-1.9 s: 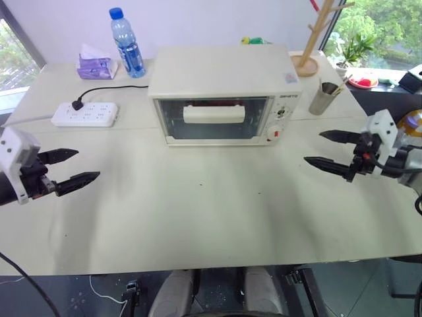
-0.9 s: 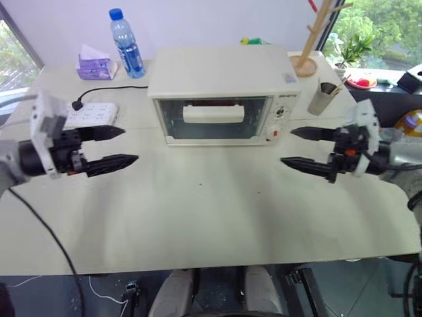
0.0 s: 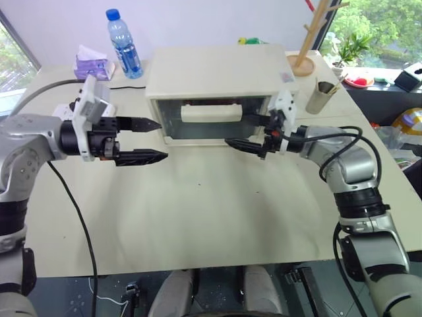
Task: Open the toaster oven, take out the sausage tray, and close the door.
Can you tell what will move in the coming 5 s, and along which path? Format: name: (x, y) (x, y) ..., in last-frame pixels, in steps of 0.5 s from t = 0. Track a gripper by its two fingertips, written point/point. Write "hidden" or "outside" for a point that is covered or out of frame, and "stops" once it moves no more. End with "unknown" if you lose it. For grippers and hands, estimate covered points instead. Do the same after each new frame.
glass toaster oven door: (211, 121) (211, 124) (212, 137) (212, 140) (213, 141) (214, 151) (216, 163) (217, 168) (215, 167) (214, 168) (209, 168)
left gripper: (162, 127)/(169, 155) (158, 120)/(167, 147) (171, 109)/(173, 115) (174, 124)/(176, 126) (178, 130)/(179, 132) (180, 144)/(181, 145) (182, 160)/(183, 162) (170, 147)/(179, 161) (165, 132)/(179, 149) (168, 132)/(182, 149) (170, 127)/(184, 142)
right gripper: (237, 118)/(224, 140) (229, 123)/(216, 149) (227, 144)/(214, 170) (227, 148)/(214, 174) (243, 162)/(231, 187) (266, 157)/(253, 183) (289, 148)/(276, 174) (284, 135)/(267, 159) (243, 119)/(226, 135) (221, 111)/(217, 124) (212, 108)/(212, 120)

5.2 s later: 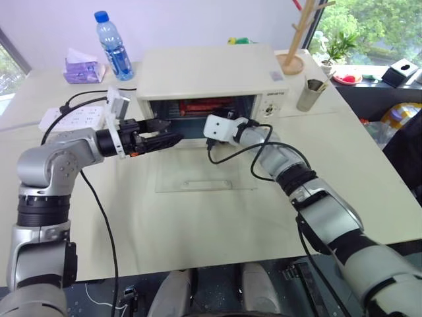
glass toaster oven door: (206, 168) (202, 168) (200, 168) (199, 168) (198, 167) (197, 166) (199, 166) (203, 167) (206, 167) stops
metal baking tray: (203, 102) (198, 102) (196, 102) (195, 103) (195, 107) (196, 113) (198, 121) (202, 128) (206, 132) (209, 139) (209, 148)
red sausage: (182, 107) (178, 107) (175, 108) (174, 108) (175, 111) (175, 113) (176, 121) (180, 129) (183, 134) (187, 141) (187, 152)
red sausage: (202, 108) (198, 107) (196, 108) (196, 109) (197, 112) (197, 117) (200, 126) (205, 134) (210, 139) (214, 145) (214, 155)
red sausage: (215, 101) (210, 100) (208, 100) (207, 101) (207, 104) (209, 109) (212, 117) (217, 125) (221, 128) (225, 132) (225, 139)
left gripper: (171, 123)/(184, 137) (170, 127)/(182, 140) (163, 125)/(175, 139) (156, 122)/(167, 135) (154, 120)/(165, 132) (154, 119)/(165, 131) (155, 119)/(165, 131) (155, 120)/(165, 132) (156, 122)/(165, 136) (145, 136)/(153, 148) (142, 156)/(150, 162)
right gripper: (211, 109)/(212, 120) (210, 109)/(211, 118) (208, 113)/(209, 117) (208, 116)/(208, 118) (208, 117)/(209, 119) (209, 122)/(209, 123) (211, 132)/(212, 134) (216, 140)/(217, 142) (222, 143)/(222, 146) (227, 149)/(227, 152) (228, 157)/(229, 160)

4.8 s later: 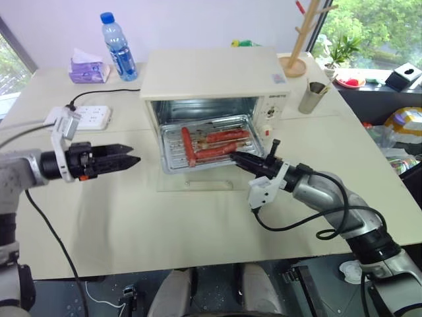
glass toaster oven door: (207, 168) (207, 167) (207, 167) (206, 167) (207, 167) (207, 168) (210, 168) (210, 167) (211, 140) (207, 122) (207, 122)
metal baking tray: (211, 144) (206, 155) (204, 162) (205, 164) (194, 168) (167, 177) (121, 188) (89, 189) (90, 189) (115, 195) (168, 188)
red sausage: (189, 147) (183, 159) (181, 167) (184, 170) (179, 175) (157, 187) (116, 204) (86, 208) (88, 207) (110, 207) (154, 197)
red sausage: (216, 151) (212, 162) (210, 168) (211, 171) (204, 176) (185, 183) (148, 189) (120, 187) (121, 189) (143, 198) (185, 199)
red sausage: (227, 136) (222, 144) (220, 150) (223, 155) (215, 162) (191, 166) (150, 171) (120, 170) (122, 172) (148, 182) (196, 185)
left gripper: (134, 149)/(141, 159) (155, 167)/(162, 167) (169, 176)/(177, 170) (177, 175)/(180, 172) (173, 180)/(174, 178) (152, 195)/(153, 192) (112, 213)/(113, 210) (85, 217)/(85, 214) (86, 215)/(87, 213) (106, 217)/(107, 215) (147, 204)/(149, 201)
right gripper: (229, 154)/(230, 157) (226, 162)/(227, 164) (224, 168)/(225, 170) (225, 169)/(226, 172) (228, 167)/(227, 187) (258, 150)/(250, 173) (275, 148)/(263, 168) (263, 160)/(253, 178) (253, 150)/(242, 168) (257, 152)/(248, 177) (268, 166)/(260, 197)

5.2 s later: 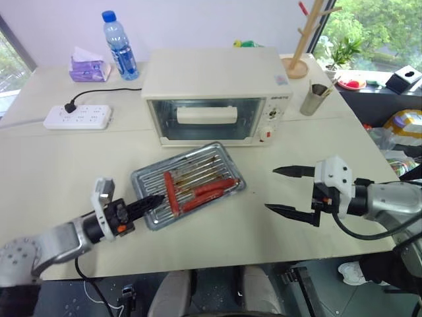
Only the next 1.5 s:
metal baking tray: (189, 186) (212, 188) (214, 186) (209, 187)
red sausage: (171, 193) (193, 193) (196, 191) (191, 192)
red sausage: (202, 200) (220, 207) (222, 205) (216, 203)
red sausage: (216, 186) (235, 198) (236, 196) (231, 195)
left gripper: (164, 198)/(166, 196) (185, 195)/(187, 193) (189, 192)/(191, 191) (134, 197)/(146, 200)

